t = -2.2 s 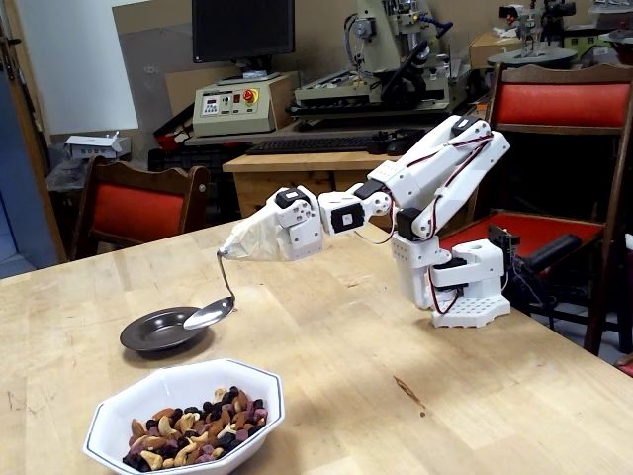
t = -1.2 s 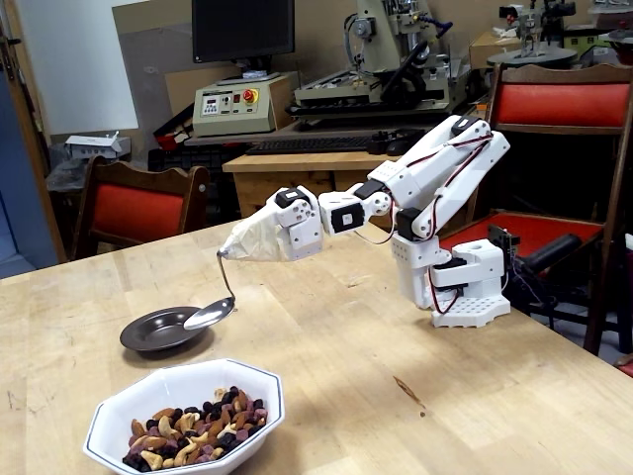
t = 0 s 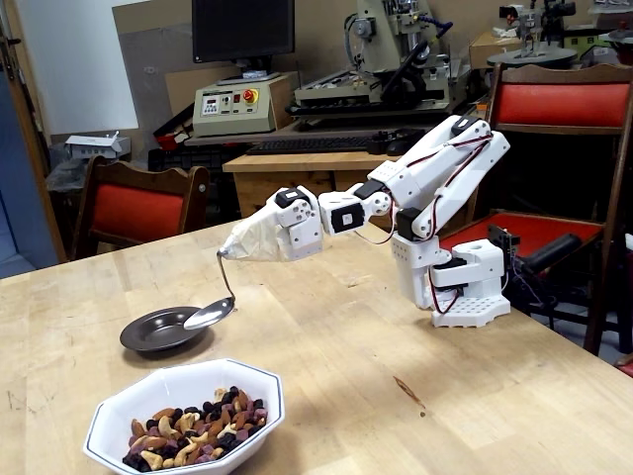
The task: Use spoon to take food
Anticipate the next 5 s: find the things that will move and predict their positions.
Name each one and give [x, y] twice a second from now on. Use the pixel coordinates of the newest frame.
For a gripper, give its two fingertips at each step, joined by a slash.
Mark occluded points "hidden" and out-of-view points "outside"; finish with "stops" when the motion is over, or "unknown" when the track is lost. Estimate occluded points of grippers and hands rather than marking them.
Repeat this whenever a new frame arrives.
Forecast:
bent metal spoon: [214, 303] [214, 303] [218, 308] [237, 322] [247, 338] [246, 347] [229, 328] [226, 332] [216, 347] [207, 367] [203, 376]
gripper: [222, 245]/[222, 245] [223, 245]/[223, 245] [225, 247]/[225, 247] [254, 262]/[254, 262] [257, 263]/[257, 263] [255, 292]/[255, 292] [246, 263]/[246, 263] [243, 267]/[243, 267] [227, 272]/[227, 272] [215, 293]/[215, 293] [214, 317]/[214, 317]

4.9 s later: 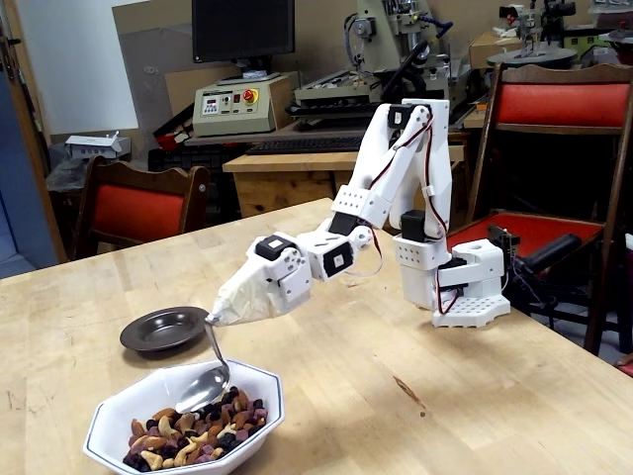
bent metal spoon: [206, 378] [193, 369] [189, 365] [197, 391] [192, 397] [193, 397] [196, 400] [199, 402] [202, 404] [206, 405] [212, 408]
small portion of nuts and dried fruit: [179, 424] [179, 424] [179, 424] [179, 424] [178, 426] [178, 426] [180, 426] [182, 427] [184, 428] [188, 430] [194, 433]
gripper: [214, 316]/[214, 316] [213, 316]/[213, 316] [212, 316]/[212, 316] [219, 354]/[219, 354] [215, 350]/[215, 350] [214, 350]/[214, 350] [216, 354]/[216, 354] [241, 377]/[241, 377] stops

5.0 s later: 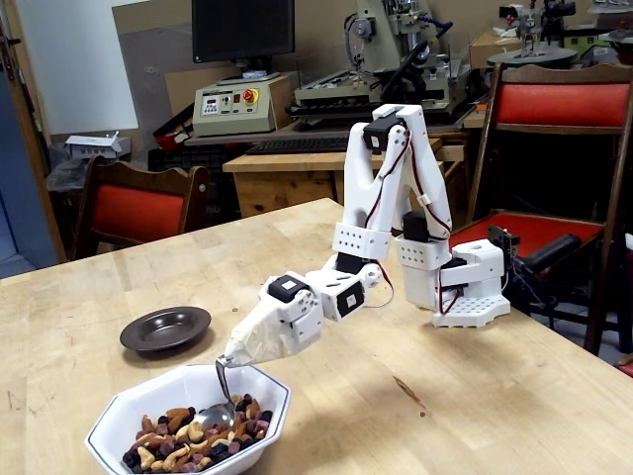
bent metal spoon: [212, 408] [213, 408] [214, 406] [214, 406] [204, 390] [189, 358] [183, 353] [156, 330] [147, 310] [146, 294] [151, 278]
small portion of nuts and dried fruit: [194, 433] [195, 434] [195, 434] [195, 434] [187, 416] [171, 377] [165, 371] [139, 344] [130, 325] [131, 306] [136, 287]
gripper: [242, 377]/[242, 377] [242, 374]/[242, 374] [221, 356]/[221, 356] [221, 356]/[221, 356] [213, 324]/[213, 324] [208, 290]/[208, 290] [205, 289]/[205, 289] [173, 270]/[173, 270] [161, 255]/[161, 255] [158, 241]/[158, 241] [160, 229]/[160, 229]

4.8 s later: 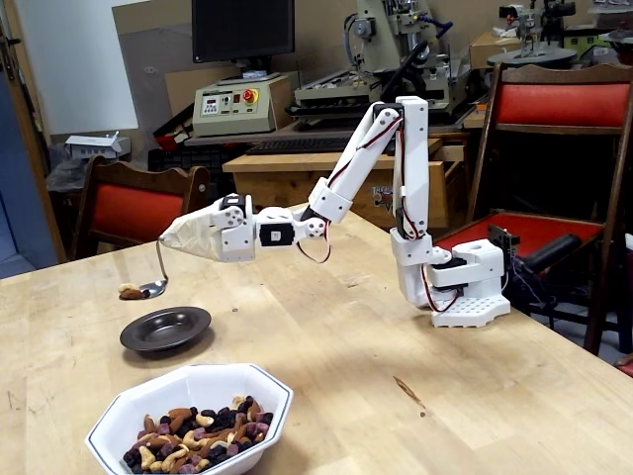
bent metal spoon: [148, 282] [154, 272] [176, 286] [170, 257] [173, 261] [190, 279] [193, 289] [197, 300] [178, 284] [169, 284] [175, 297]
small portion of nuts and dried fruit: [133, 292] [140, 280] [163, 296] [155, 265] [159, 270] [177, 290] [181, 300] [185, 311] [166, 294] [156, 294] [162, 307]
gripper: [159, 233]/[159, 233] [163, 225]/[163, 225] [183, 245]/[183, 245] [182, 211]/[182, 211] [184, 215]/[184, 215] [195, 233]/[195, 233] [197, 244]/[197, 244] [199, 254]/[199, 254] [176, 225]/[176, 225] [176, 239]/[176, 239] [179, 252]/[179, 252]

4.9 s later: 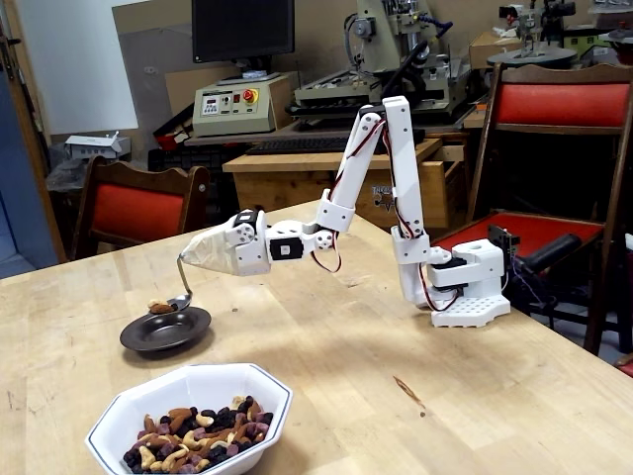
bent metal spoon: [175, 297] [175, 297] [177, 295] [180, 292] [184, 302] [187, 311] [186, 308] [186, 312] [184, 314] [176, 304] [171, 306]
small portion of nuts and dried fruit: [162, 307] [162, 307] [165, 304] [168, 302] [167, 317] [163, 333] stops
gripper: [179, 252]/[179, 252] [179, 253]/[179, 253] [179, 255]/[179, 255] [180, 255]/[180, 255] [192, 278]/[192, 278] [191, 284]/[191, 284] [191, 284]/[191, 284] [191, 285]/[191, 285] [190, 282]/[190, 282] [182, 252]/[182, 252] [182, 253]/[182, 253]

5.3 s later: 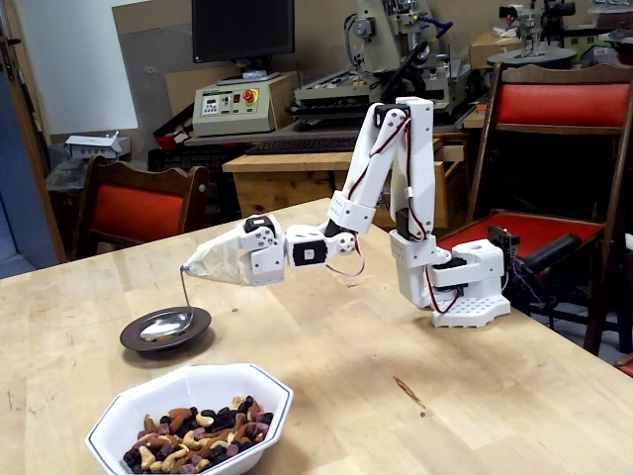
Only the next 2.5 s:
bent metal spoon: [171, 317] [159, 279] [202, 292] [205, 288] [209, 293] [212, 297]
gripper: [185, 265]/[185, 265] [183, 228]/[183, 228] [222, 239]/[222, 239] [229, 237]/[229, 237] [241, 243]/[241, 243] [234, 238]/[234, 238]

